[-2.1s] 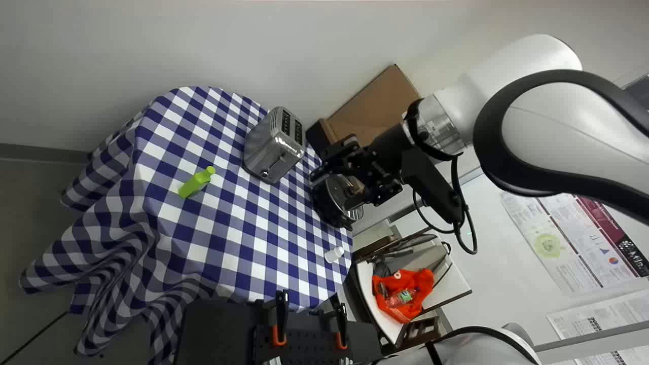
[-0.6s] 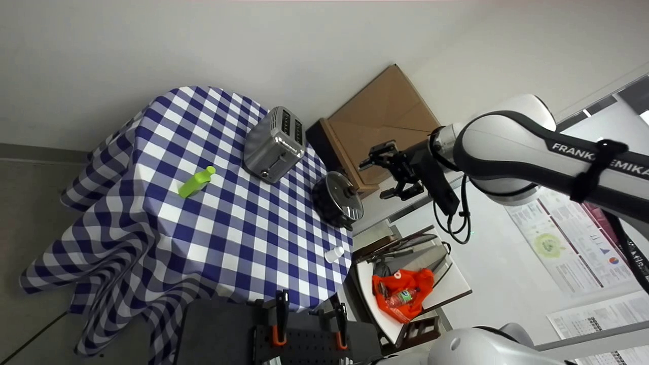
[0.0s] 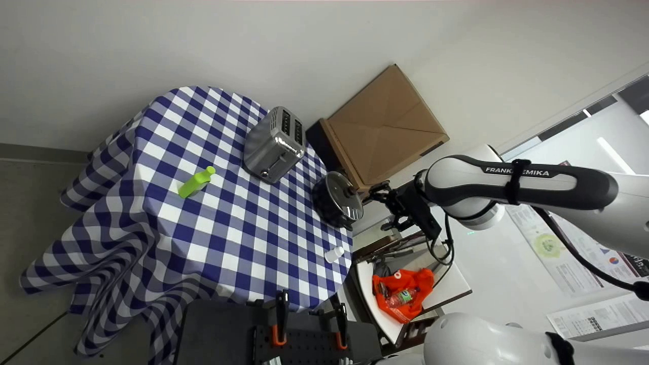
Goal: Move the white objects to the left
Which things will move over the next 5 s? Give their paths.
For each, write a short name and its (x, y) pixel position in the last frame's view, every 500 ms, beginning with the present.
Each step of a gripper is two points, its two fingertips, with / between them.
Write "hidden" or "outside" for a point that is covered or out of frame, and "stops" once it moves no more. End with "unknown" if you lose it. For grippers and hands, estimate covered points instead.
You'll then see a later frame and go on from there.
small white bottle: (334, 254) (334, 254) (334, 254) (334, 254) (334, 254) (334, 254) (333, 252) (330, 246) (327, 240) (313, 217) (288, 197)
gripper: (381, 227)/(364, 205) (385, 255)/(368, 233) (375, 262)/(360, 240) (363, 253)/(348, 232) (357, 257)/(342, 237) (352, 266)/(338, 246) (347, 261)/(335, 243) (341, 255)/(335, 246) (336, 246)/(330, 237) (324, 217)/(315, 209) (296, 190)/(285, 184)

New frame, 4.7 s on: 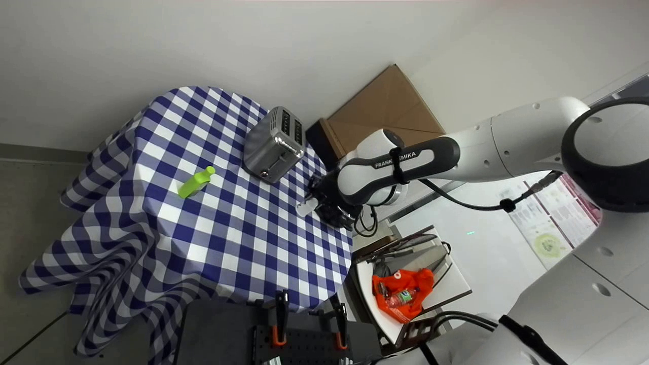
small white bottle: (306, 207) (279, 192) (256, 185) (240, 189) (228, 198) (229, 199) (226, 202) (224, 204) stops
gripper: (316, 206)/(307, 198) (286, 186)/(274, 180) (264, 179)/(250, 173) (250, 186)/(236, 179) (239, 194)/(225, 187) (241, 196)/(229, 188) (236, 200)/(225, 191) (235, 202)/(223, 193) (236, 209)/(220, 196) (241, 205)/(217, 184) (260, 187)/(237, 164)

